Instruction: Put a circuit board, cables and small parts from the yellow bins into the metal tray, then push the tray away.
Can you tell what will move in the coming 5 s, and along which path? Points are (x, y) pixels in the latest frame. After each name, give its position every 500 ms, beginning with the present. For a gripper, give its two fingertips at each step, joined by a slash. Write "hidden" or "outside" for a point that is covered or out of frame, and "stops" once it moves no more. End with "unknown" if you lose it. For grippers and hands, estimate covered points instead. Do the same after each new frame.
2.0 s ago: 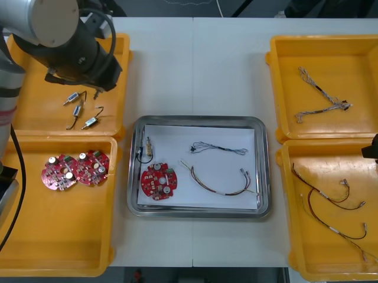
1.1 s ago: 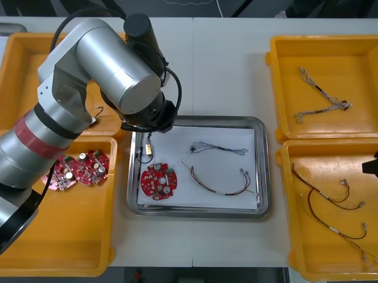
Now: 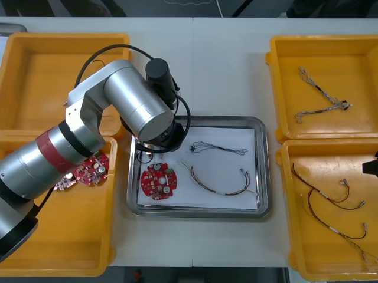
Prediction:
small silver solenoid with wire: (164, 143) (164, 143) (164, 143) (164, 143) (164, 143) (164, 143) (164, 143) (164, 143) (164, 142) (163, 136) (160, 122)
metal tray: (199, 167) (199, 167) (199, 167) (199, 167) (199, 167) (199, 167) (199, 167) (199, 167) (199, 166) (197, 159) (194, 143)
red circuit board: (159, 182) (159, 182) (159, 182) (159, 182) (159, 182) (159, 182) (159, 182) (159, 182) (159, 180) (157, 173) (154, 158)
small silver solenoid with wire: (147, 150) (147, 150) (147, 150) (147, 150) (147, 150) (147, 150) (147, 150) (147, 150) (148, 149) (147, 142) (143, 129)
grey cable bundle: (217, 148) (217, 148) (217, 148) (217, 148) (217, 148) (217, 148) (217, 148) (217, 148) (218, 148) (216, 142) (212, 127)
red, black and yellow cable: (219, 183) (219, 183) (219, 183) (219, 183) hidden hidden (219, 183) (219, 183) (219, 182) (217, 176) (214, 159)
left gripper: (158, 143)/(169, 146) (144, 126)/(159, 131) (125, 104)/(136, 96) (78, 113)/(84, 103) (43, 129)/(47, 120) (28, 144)/(31, 135) (13, 158)/(15, 149) stops
right gripper: (362, 163)/(363, 173) (362, 162)/(364, 172) (318, 167)/(321, 176) (260, 181)/(265, 190) (215, 199)/(219, 211) (208, 207)/(210, 220) (201, 214)/(201, 228) (200, 215)/(200, 228) (199, 215)/(199, 227) (198, 208)/(198, 219) (196, 189)/(196, 201)

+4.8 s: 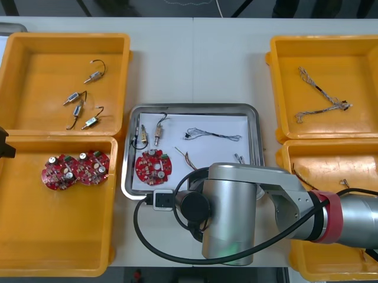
small silver solenoid with wire: (159, 130) (161, 110) (160, 91) (163, 72) (168, 55) (167, 48) stops
metal tray: (193, 152) (195, 130) (194, 108) (195, 88) (197, 73) (196, 64) stops
red circuit board: (153, 167) (157, 145) (155, 123) (158, 103) (161, 85) (161, 78) stops
small silver solenoid with wire: (142, 137) (145, 117) (144, 98) (147, 79) (152, 61) (152, 54) stops
grey cable bundle: (211, 135) (213, 114) (211, 95) (211, 77) (215, 62) (213, 54) (212, 52) stops
red, black and yellow cable: (213, 169) (216, 146) (213, 124) (214, 104) (215, 88) (215, 79) stops
right gripper: (197, 199)/(197, 210) (195, 174)/(195, 186) (193, 149)/(193, 160) (194, 126)/(194, 137) (195, 109)/(195, 120) (199, 101)/(198, 111) (199, 105)/(197, 116) (197, 112)/(196, 123) (224, 120)/(223, 131) (269, 129)/(271, 138) (315, 137)/(318, 145)

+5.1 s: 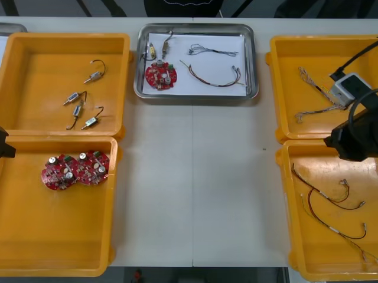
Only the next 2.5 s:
right gripper: (324, 139)/(328, 147) (342, 153)/(345, 162) (361, 167)/(361, 176) (362, 174)/(363, 184) stops

